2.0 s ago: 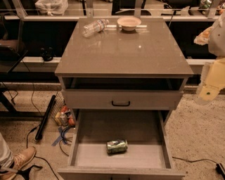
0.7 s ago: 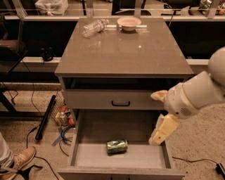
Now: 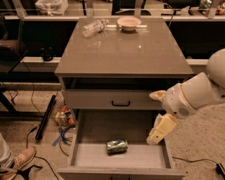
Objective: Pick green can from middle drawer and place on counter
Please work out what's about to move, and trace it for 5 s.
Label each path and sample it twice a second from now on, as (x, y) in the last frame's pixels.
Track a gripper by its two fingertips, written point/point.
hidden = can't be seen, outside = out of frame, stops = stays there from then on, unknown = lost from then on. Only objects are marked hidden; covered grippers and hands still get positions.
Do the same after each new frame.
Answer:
robot gripper: (149, 142)/(150, 95) (143, 147)/(143, 103) (137, 152)/(137, 110) (133, 154)/(133, 113) (131, 155)/(131, 116) (130, 156)/(129, 120) (127, 158)/(127, 124) (125, 160)/(125, 127) (122, 161)/(123, 129) (120, 160)/(121, 132) (117, 155)/(119, 135)

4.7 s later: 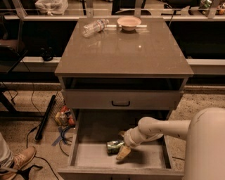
green can: (117, 147) (116, 146) (118, 144) (121, 142) (129, 138) (140, 132) (149, 126) (158, 115) (170, 94) (173, 82) (176, 70)
robot gripper: (118, 158)/(120, 133) (117, 153)/(118, 136) (119, 150)/(121, 135) (123, 149)/(123, 134) (130, 146)/(130, 130) (141, 141)/(140, 123) (149, 136)/(149, 117) (157, 125)/(158, 106) (171, 104)/(172, 84) (173, 92)/(175, 73) (176, 81)/(179, 61)

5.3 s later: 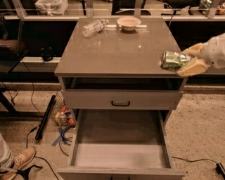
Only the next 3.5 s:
green can: (178, 63) (171, 53) (165, 43) (157, 42) (150, 42) (145, 42) (142, 41) (146, 46)
robot gripper: (178, 73)/(181, 53) (171, 62)/(176, 44) (164, 51)/(171, 36) (156, 50)/(163, 35) (149, 50)/(156, 36) (144, 50)/(151, 36) (141, 49)/(149, 36) (139, 54)/(152, 32)

